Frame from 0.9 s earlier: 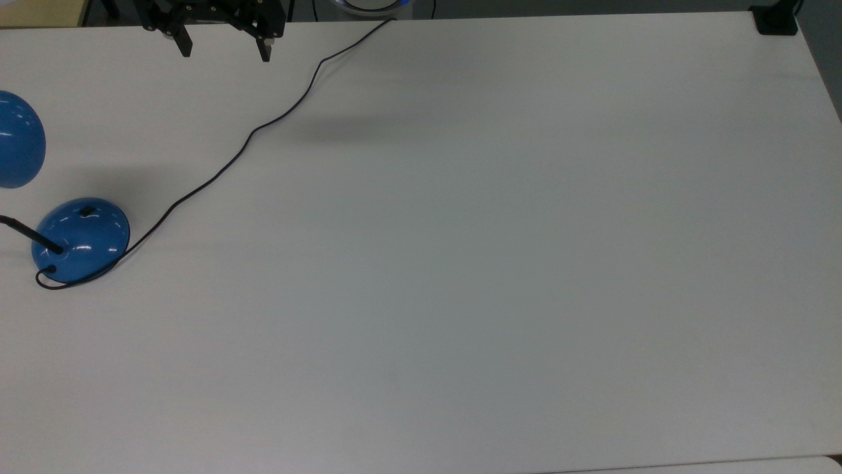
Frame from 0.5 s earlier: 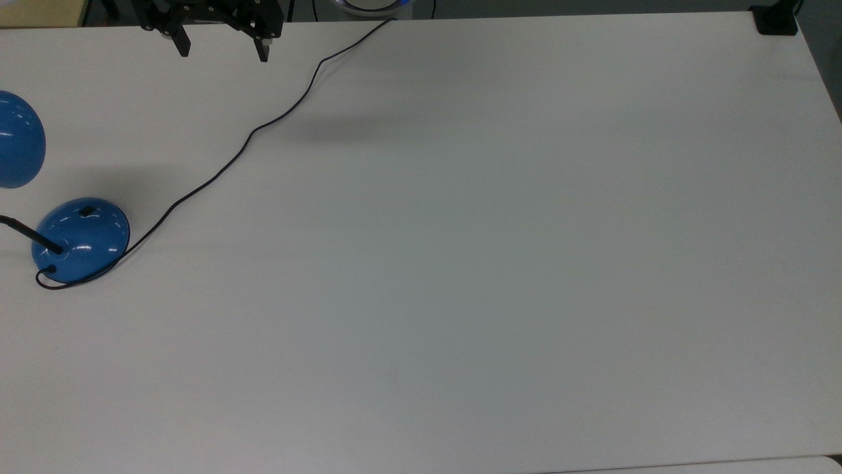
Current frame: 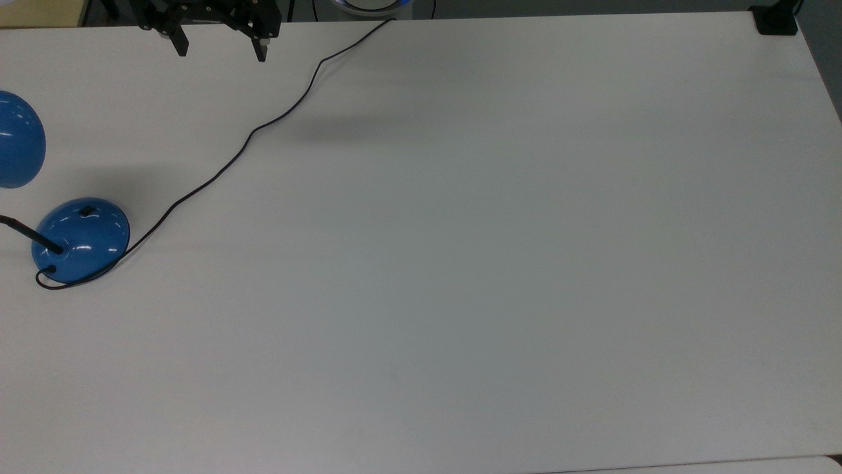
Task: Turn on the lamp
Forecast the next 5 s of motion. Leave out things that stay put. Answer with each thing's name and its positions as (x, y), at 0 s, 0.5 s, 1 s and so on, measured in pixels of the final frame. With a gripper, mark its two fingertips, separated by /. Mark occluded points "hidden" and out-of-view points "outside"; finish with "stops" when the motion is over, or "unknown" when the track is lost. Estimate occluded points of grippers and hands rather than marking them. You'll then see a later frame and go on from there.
gripper: (186, 49)/(256, 54) (183, 50)/(244, 55) (195, 87)/(197, 87) (173, 145)/(174, 145) (130, 199)/(130, 199) (71, 196)/(72, 196) (74, 203)/(75, 203) (77, 205)/(77, 205) (82, 213)/(82, 213) (81, 217)/(81, 217) (68, 218)/(68, 218)

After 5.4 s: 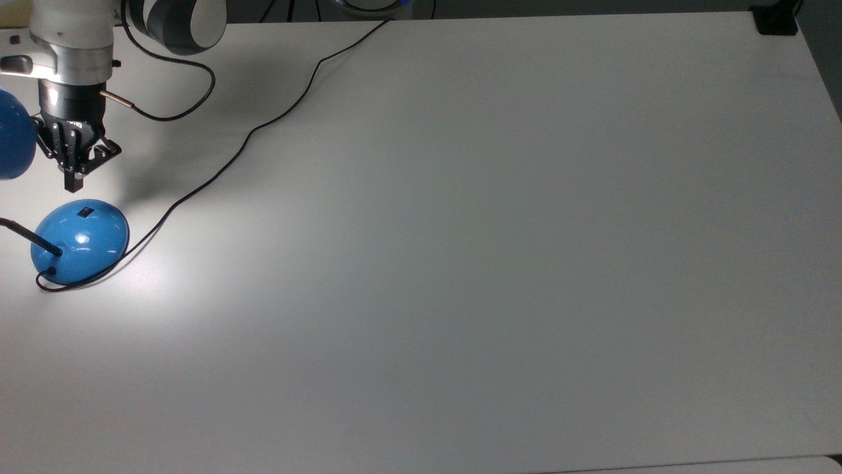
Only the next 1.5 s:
gripper: (73, 189)/(73, 189) (124, 147)/(125, 147) (189, 70)/(196, 72) unknown

